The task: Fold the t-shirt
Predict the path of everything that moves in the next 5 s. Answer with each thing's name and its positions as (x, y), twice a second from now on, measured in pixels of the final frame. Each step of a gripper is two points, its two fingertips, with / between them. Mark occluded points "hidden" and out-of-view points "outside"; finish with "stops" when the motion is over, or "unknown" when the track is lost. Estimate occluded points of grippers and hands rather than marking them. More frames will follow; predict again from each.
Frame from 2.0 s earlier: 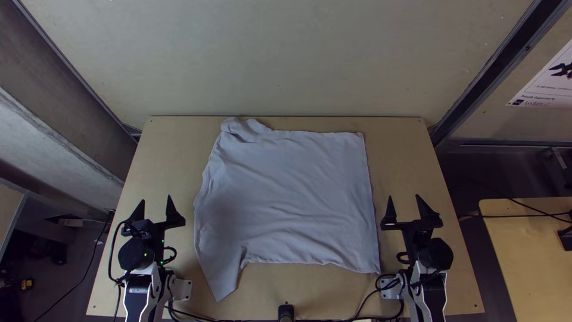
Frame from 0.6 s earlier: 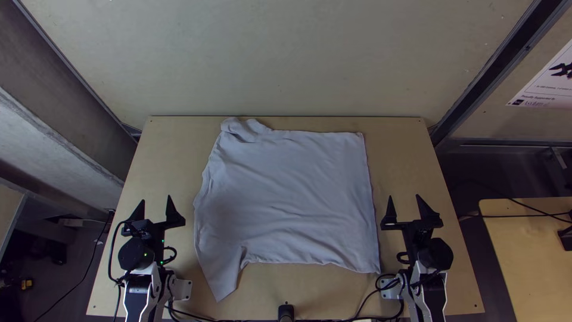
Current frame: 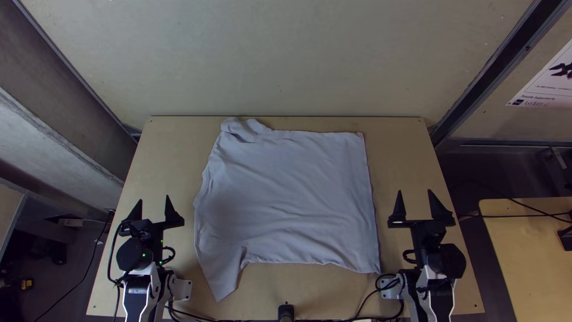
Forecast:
robot's left gripper: (141, 200)/(171, 196) (130, 185)/(164, 183) (131, 158)/(166, 159) (155, 115)/(188, 119) (179, 104)/(207, 107) (199, 117)/(222, 117) (207, 122)/(228, 121) (212, 125)/(232, 125) (218, 117)/(238, 117) (220, 112)/(240, 112) (220, 111)/(240, 111)
robot's right gripper: (398, 190)/(429, 189) (411, 176)/(447, 174) (418, 127)/(456, 125) (411, 95)/(446, 94) (398, 85)/(428, 88) (387, 92)/(412, 98) (385, 95)/(410, 102) (383, 98)/(407, 106) (373, 112)/(395, 120) (359, 121)/(379, 127) (350, 131)/(369, 136)

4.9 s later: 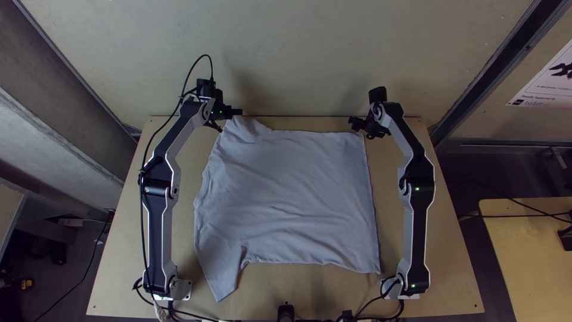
robot's left gripper: (220, 111)/(240, 112) (218, 109)/(239, 109) (232, 101)/(232, 101) (228, 104)/(228, 104) (213, 118)/(231, 120) (216, 137)/(216, 137) (215, 157)/(215, 157) (218, 180)/(218, 180) (206, 188)/(227, 190) (193, 192)/(215, 195) (195, 243)/(219, 246)
robot's right gripper: (353, 128)/(373, 134) (349, 131)/(369, 136) (358, 118)/(377, 125) (359, 119)/(379, 124) (361, 126)/(382, 131) (360, 140)/(382, 144) (360, 153)/(382, 156) (359, 164)/(381, 167) (368, 161)/(391, 164) (389, 162)/(416, 168) (382, 177)/(407, 188)

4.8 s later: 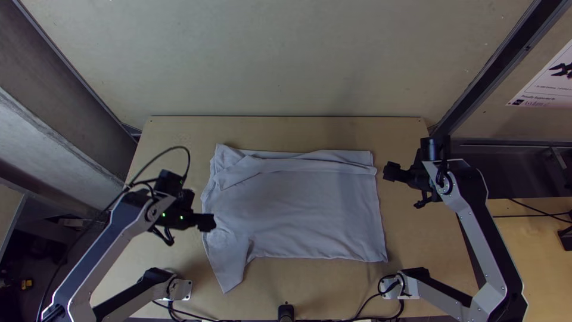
light grey t-shirt: (290, 207) (290, 207) (290, 207) (290, 207) (290, 207) (290, 207) (288, 202) (288, 192) (289, 184) (289, 178) (290, 176)
robot's left gripper: (192, 224)/(216, 226) (195, 251)/(219, 254) (200, 253)/(224, 257) (206, 253)/(228, 257) (205, 251)/(228, 255) (204, 250)/(227, 253) (197, 237)/(219, 237) (200, 213)/(203, 213) (196, 189)/(214, 189) (209, 168)/(209, 168) (206, 156)/(223, 156)
robot's right gripper: (386, 171)/(414, 179) (377, 185)/(402, 196) (370, 210)/(396, 218) (369, 242)/(395, 247) (369, 258)/(395, 262) (365, 257)/(390, 259) (368, 238)/(393, 240) (368, 213)/(393, 217) (364, 187)/(388, 192) (360, 165)/(383, 170) (359, 162)/(380, 166)

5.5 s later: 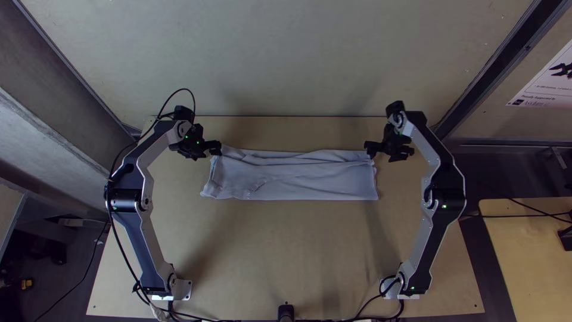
light grey t-shirt: (290, 175) (290, 175) (290, 175) (291, 175) (285, 176) (268, 177) (252, 178) (224, 179) (205, 180) (220, 181) (231, 181)
robot's left gripper: (201, 156)/(221, 154) (196, 159)/(213, 152) (198, 168)/(210, 159) (207, 176)/(218, 166) (228, 178)/(241, 170) (226, 178)/(244, 175) (183, 177)/(204, 176) (130, 172)/(154, 175) (130, 150)/(155, 164) (156, 143)/(180, 160) (192, 149)/(212, 168)
robot's right gripper: (369, 157)/(391, 161) (397, 140)/(422, 146) (419, 129)/(447, 136) (420, 137)/(449, 144) (418, 143)/(447, 149) (401, 152)/(428, 158) (383, 146)/(408, 154) (385, 145)/(410, 153) (388, 143)/(413, 152) (394, 145)/(419, 154) (399, 148)/(424, 157)

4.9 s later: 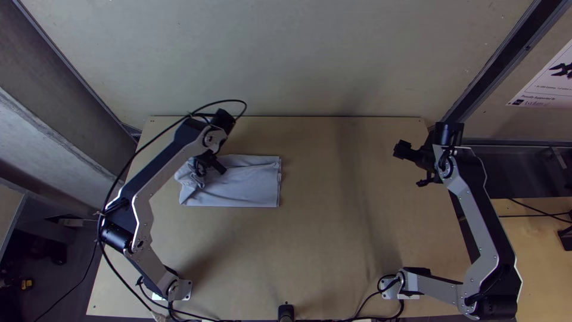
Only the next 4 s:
light grey t-shirt: (230, 181) (236, 181) (242, 181) stops
robot's left gripper: (185, 148)/(206, 166) (216, 158)/(234, 177) (263, 169)/(284, 180) (282, 178)/(304, 186) (241, 140)/(266, 143) (144, 112)/(176, 112) (99, 128)/(142, 133) (115, 182)/(153, 181) (140, 193)/(170, 191)
robot's right gripper: (398, 148)/(423, 157) (401, 150)/(426, 160) (402, 158)/(428, 168) (401, 162)/(426, 171) (414, 131)/(443, 138) (464, 79)/(505, 86) (467, 130)/(513, 134) (446, 183)/(487, 187) (409, 185)/(440, 189)

